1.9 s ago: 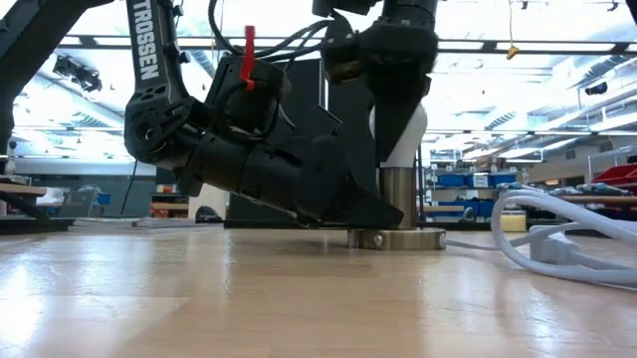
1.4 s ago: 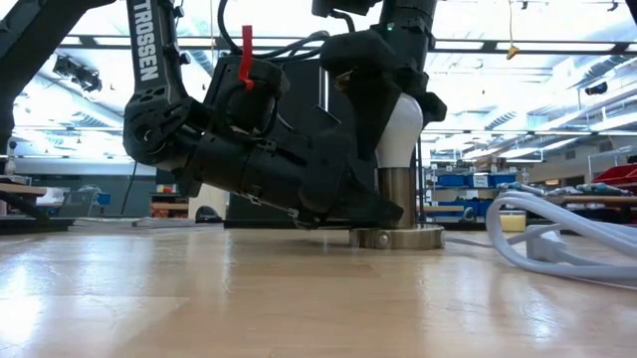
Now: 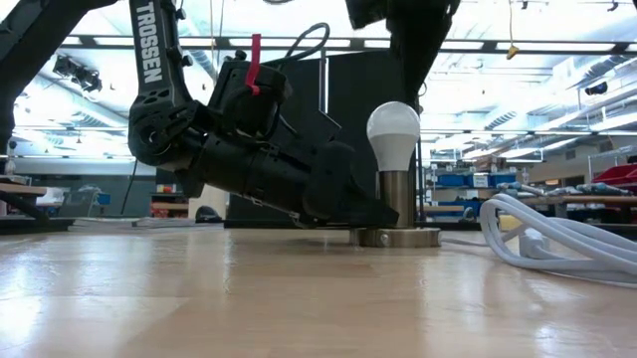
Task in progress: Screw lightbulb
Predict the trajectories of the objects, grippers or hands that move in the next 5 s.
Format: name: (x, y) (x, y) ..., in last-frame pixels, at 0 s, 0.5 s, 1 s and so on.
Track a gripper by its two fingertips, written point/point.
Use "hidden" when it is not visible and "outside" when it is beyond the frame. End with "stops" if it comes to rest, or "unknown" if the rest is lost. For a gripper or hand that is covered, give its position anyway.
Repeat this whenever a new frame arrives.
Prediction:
white light bulb: (394, 135) (394, 135) (394, 135) (394, 135) (394, 134) (395, 134) (395, 133) (396, 133) (396, 133) (397, 132) (403, 125)
white power cord with plug: (552, 240) (552, 240) (552, 240) (553, 240) (554, 240) (554, 240) (555, 240) (555, 240) (555, 240) (557, 240) (569, 240)
robot's left gripper: (384, 228)/(395, 226) (384, 228)/(395, 227) (383, 230)/(394, 230) (383, 232)/(393, 231) (383, 229)/(394, 230) (380, 230)/(391, 231) (386, 231)/(395, 233) (389, 209)/(403, 210) (403, 199)/(415, 200) (403, 202)/(414, 203) (416, 203)/(421, 204)
robot's right gripper: (412, 98)/(408, 104) (419, 107)/(422, 115) (392, 158)/(398, 167) (381, 161)/(385, 165) (397, 161)/(398, 170) (421, 138)/(421, 149) (415, 150)/(415, 160) (426, 157)/(425, 170) (421, 141)/(418, 159) (431, 147)/(424, 152) (447, 122)/(419, 130)

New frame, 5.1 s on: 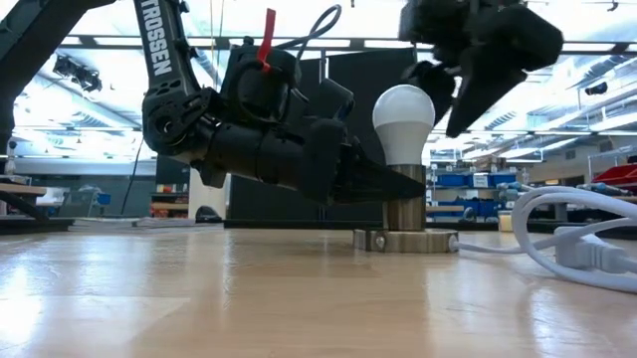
white power cord with plug: (571, 240) (574, 240) (577, 240) (576, 240) (573, 240) (565, 240) (564, 240) stops
robot's right gripper: (451, 134)/(417, 138) (437, 134)/(384, 133) (432, 152)/(371, 143) (417, 143)/(369, 141) (405, 137)/(375, 148) (388, 143)/(383, 151) (373, 142)/(399, 153) (374, 144)/(413, 155) (367, 138)/(402, 153) (368, 96)/(388, 127) (430, 96)/(387, 96)

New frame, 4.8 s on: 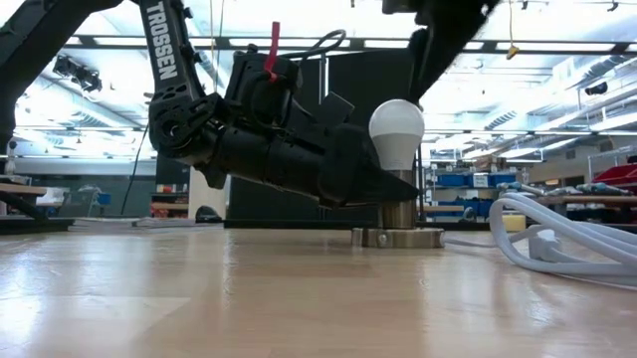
white power cord with plug: (557, 240) (562, 240) (567, 240) (569, 240) (566, 240) (551, 241) (530, 244) stops
robot's left gripper: (404, 206)/(414, 204) (412, 211)/(416, 211) (412, 213)/(415, 213) (412, 211)/(416, 211) (408, 213)/(415, 213) (404, 211)/(414, 211) (399, 207)/(411, 208) (398, 209)/(411, 212) (397, 214)/(409, 219) stops
robot's right gripper: (422, 87)/(411, 103) (440, 120)/(378, 113) (440, 149)/(365, 139) (420, 146)/(367, 139) (406, 145)/(371, 147) (384, 144)/(384, 153) (365, 144)/(391, 159) (361, 118)/(368, 136) (410, 90)/(414, 99) (397, 150)/(413, 152) (378, 138)/(394, 149)

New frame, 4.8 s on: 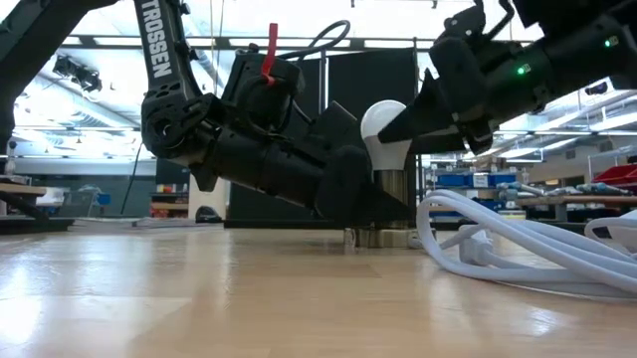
white light bulb: (388, 134) (387, 133) (385, 132) (385, 127) (381, 121) (380, 121) (379, 126) stops
robot's left gripper: (397, 217)/(410, 219) (403, 209)/(418, 209) (406, 208)/(418, 210) (377, 201)/(388, 201) (388, 195)/(398, 196) (389, 193)/(400, 193) (389, 188)/(401, 188) (387, 193)/(398, 193) (387, 196)/(396, 200) (386, 198)/(395, 201) (393, 201)/(398, 203)
robot's right gripper: (380, 140)/(398, 151) (359, 143)/(377, 154) (359, 153)/(371, 157) (362, 155)/(373, 159) (360, 151)/(369, 156) (359, 150)/(369, 156) (357, 150)/(370, 157) (350, 138)/(365, 145) (347, 136)/(362, 149) (347, 138)/(360, 145) (348, 137)/(349, 146)

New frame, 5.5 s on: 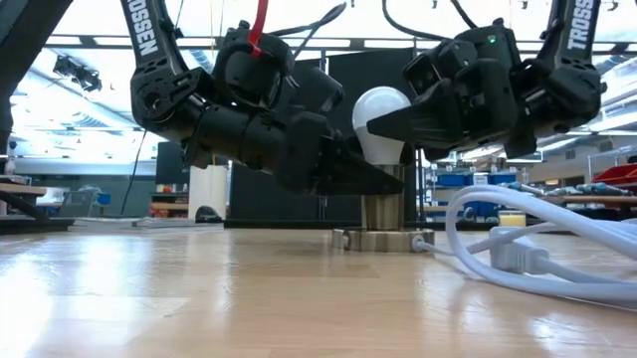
robot's left gripper: (398, 197)/(400, 199) (395, 198)/(400, 200) (392, 200)/(399, 201) (389, 206)/(397, 205) (388, 206)/(397, 205) (389, 204)/(397, 202) (392, 202)/(399, 200) (392, 202)/(399, 200) (391, 205)/(398, 204) stops
robot's right gripper: (366, 127)/(344, 142) (364, 142)/(353, 155) (362, 130)/(373, 144) (344, 143)/(379, 158) (353, 144)/(386, 158) (352, 143)/(371, 154) (373, 155)/(349, 149) (387, 162)/(345, 144) (355, 122)/(342, 129) (353, 131)/(381, 144) (343, 157)/(375, 167)

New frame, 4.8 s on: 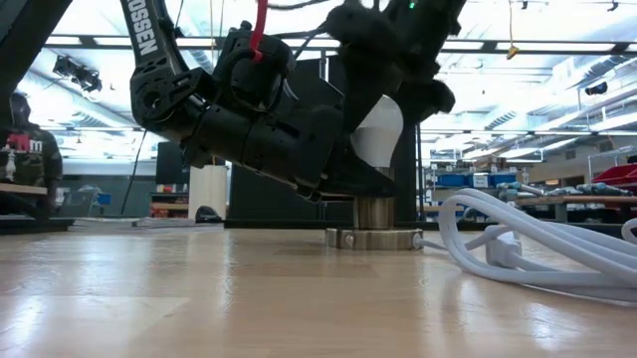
robot's right gripper: (346, 134)/(379, 149) (344, 153)/(372, 162) (362, 161)/(363, 160) (377, 170)/(342, 154) (375, 129)/(344, 121) (357, 101)/(369, 114) (348, 132)/(375, 143) (354, 154)/(366, 155) (377, 161)/(348, 146) (384, 152)/(353, 137) (404, 166)/(403, 162)

